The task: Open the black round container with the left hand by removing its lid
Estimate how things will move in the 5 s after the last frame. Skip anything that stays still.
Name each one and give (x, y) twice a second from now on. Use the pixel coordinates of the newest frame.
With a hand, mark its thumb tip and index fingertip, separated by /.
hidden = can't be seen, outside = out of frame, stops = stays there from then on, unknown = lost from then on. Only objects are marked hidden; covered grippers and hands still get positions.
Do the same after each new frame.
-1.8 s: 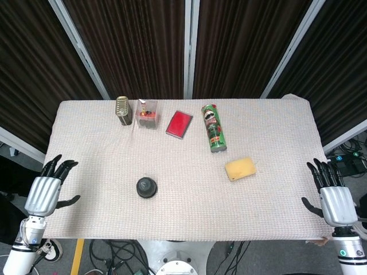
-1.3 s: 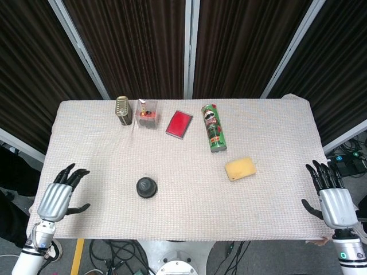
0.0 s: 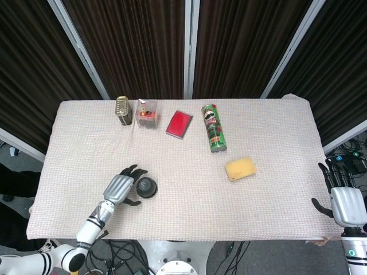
black cup-shaped lid: (146, 187) (146, 187) (146, 187) (146, 187) (146, 186) (144, 184) (137, 173) (127, 160) (118, 157) (105, 135) (115, 166)
black round container base: (147, 188) (147, 188) (147, 188) (147, 188) (147, 187) (145, 185) (138, 174) (128, 161) (120, 158) (107, 137) (116, 167)
left robot hand: (140, 202)/(147, 171) (146, 202)/(155, 172) (148, 201)/(158, 172) (148, 200)/(157, 171) (147, 199)/(156, 171) (145, 197)/(153, 172) (139, 186)/(145, 163) (129, 174)/(135, 150) (120, 171)/(127, 147) (111, 151)/(113, 123) (116, 179)/(123, 155)

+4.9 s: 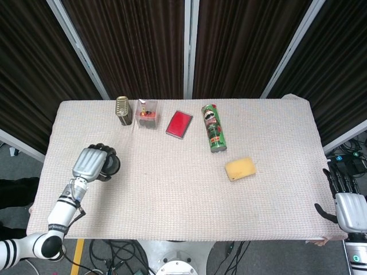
black cup-shaped lid: (108, 164) (142, 172) (124, 163) (142, 166) (126, 165) (127, 160) (129, 164) (127, 162) (125, 171) (116, 167) (122, 170)
black round container base: (110, 165) (143, 174) (126, 164) (143, 168) (127, 166) (128, 161) (131, 165) (129, 164) (126, 172) (117, 168) (123, 171)
left robot hand: (110, 178)/(116, 154) (142, 186)/(151, 162) (126, 177)/(132, 152) (141, 180)/(152, 156) (127, 178)/(134, 154) (128, 173)/(136, 149) (131, 178)/(138, 154) (128, 176)/(136, 152) (126, 184)/(134, 161) (117, 180)/(123, 157) (124, 183)/(129, 161)
right robot hand: (315, 204)/(323, 169) (315, 205)/(322, 170) (314, 206)/(321, 171) (315, 205)/(323, 171) (315, 206)/(323, 171) (316, 205)/(324, 170) (315, 206)/(322, 171) (314, 205)/(322, 170) (310, 202)/(317, 167) (304, 200)/(310, 164) (304, 200)/(309, 165)

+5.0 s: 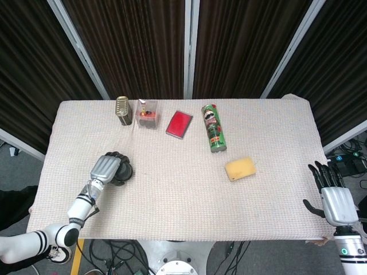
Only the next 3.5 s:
black cup-shaped lid: (122, 170) (124, 169) (124, 169) (124, 168) (111, 158) (103, 154) (103, 157) (103, 158)
left robot hand: (124, 183)/(129, 161) (125, 182)/(131, 157) (122, 180)/(129, 156) (120, 178)/(128, 155) (110, 169)/(115, 145) (101, 164)/(105, 138) (95, 163)/(97, 134) (80, 179)/(76, 149)

